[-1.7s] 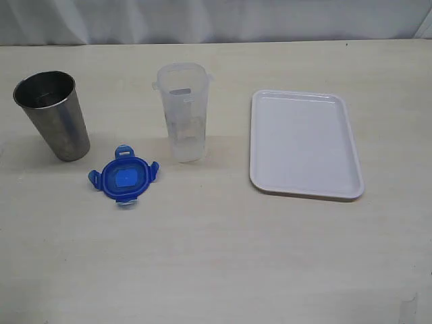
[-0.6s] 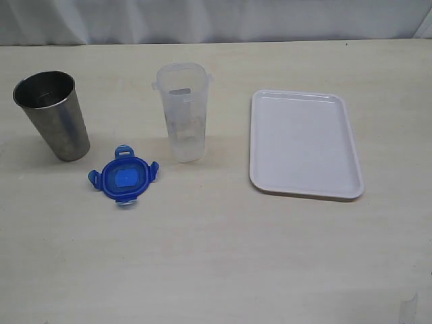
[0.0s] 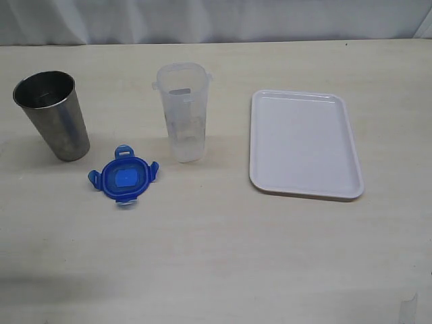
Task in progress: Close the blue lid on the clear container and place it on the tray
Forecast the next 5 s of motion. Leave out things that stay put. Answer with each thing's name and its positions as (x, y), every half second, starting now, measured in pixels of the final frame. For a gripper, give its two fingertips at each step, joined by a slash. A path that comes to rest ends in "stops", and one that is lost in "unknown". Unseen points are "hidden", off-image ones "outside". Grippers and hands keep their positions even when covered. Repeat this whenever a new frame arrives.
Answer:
robot's left gripper: outside outside/(43, 103) (11, 118)/(70, 127) (25, 105)/(81, 116) (32, 101)/(86, 112) (30, 94)/(84, 105) (34, 96)/(87, 107) (36, 97)/(88, 105) (37, 94)/(89, 102) (37, 94)/(89, 101) (48, 95)/(87, 102)

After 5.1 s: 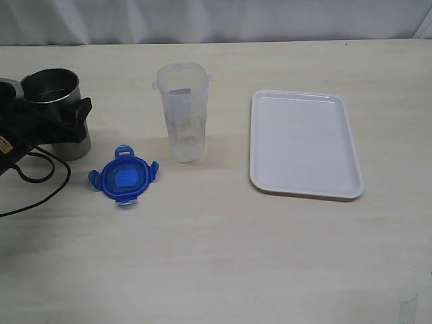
stainless steel cup: (57, 113) (74, 112) (94, 75) (114, 44) (132, 40) (136, 34) (147, 36) (155, 38) (153, 41) (152, 39) (153, 36)
robot's left gripper: (51, 96)/(90, 104) (70, 92)/(106, 102) (82, 56)/(115, 65) (118, 19)/(150, 33) (135, 15)/(164, 34) (144, 9)/(171, 26) (159, 13)/(184, 34) (164, 14)/(187, 43) (159, 18)/(183, 50) (159, 15)/(182, 52) (158, 11)/(180, 51)

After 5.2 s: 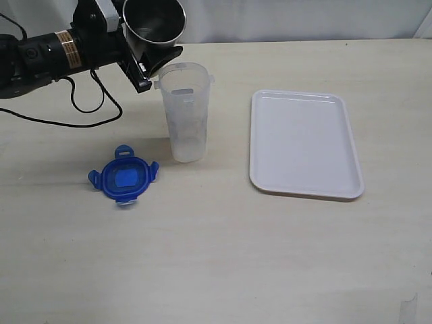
stainless steel cup: (153, 35) (151, 33) (151, 31) (152, 30) (152, 29) (153, 26) (153, 24) (152, 24) (152, 24) (152, 24) (144, 25)
robot's left gripper: (159, 7)/(181, 48) (158, 4)/(180, 47) (158, 2)/(179, 47) (159, 1)/(179, 48) (159, 0)/(178, 49) outside/(177, 49) outside/(178, 44) stops

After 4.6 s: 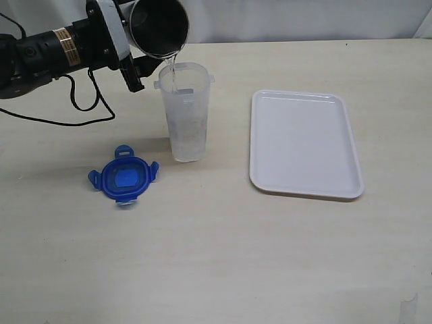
stainless steel cup: (153, 24) (142, 25) (132, 25) (121, 26) (113, 29) (110, 43) (119, 46) (116, 47) (114, 49) stops
robot's left gripper: outside/(176, 45) outside/(176, 45) outside/(177, 46) outside/(151, 15) (99, 9)/(135, 11) (94, 20)/(130, 24) (114, 36)/(147, 43) (103, 34)/(137, 40) (103, 37)/(137, 40) (106, 38)/(140, 43) (103, 56)/(144, 61)

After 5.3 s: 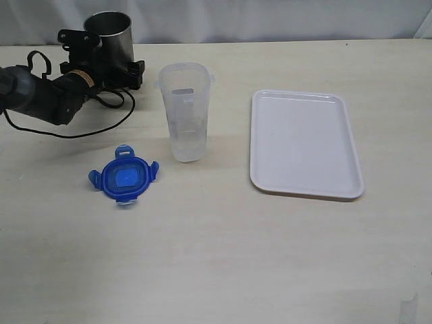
robot's left gripper: (102, 59)/(144, 65) (102, 67)/(144, 73) (99, 65)/(142, 70) (91, 70)/(135, 76) (71, 59)/(119, 66) outside/(79, 13) outside/(47, 86) (38, 157)/(72, 149) (83, 174)/(113, 168) (93, 178)/(109, 175) (92, 183)/(107, 181)

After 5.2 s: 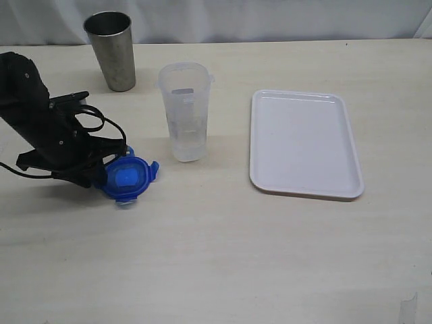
blue lid with four tabs: (124, 177) (124, 177) (124, 177) (124, 178) (123, 178) (127, 157) (132, 124) (129, 78) (134, 37) (166, 20) (175, 24)
robot's left gripper: (92, 183)/(107, 180) (91, 182)/(106, 180) (91, 181)/(105, 180) (98, 180)/(102, 179) (99, 179)/(101, 179) (103, 138)/(105, 138) (114, 113)/(116, 114) (106, 69)/(108, 70) (117, 21)/(119, 22) (155, 4)/(156, 6) outside

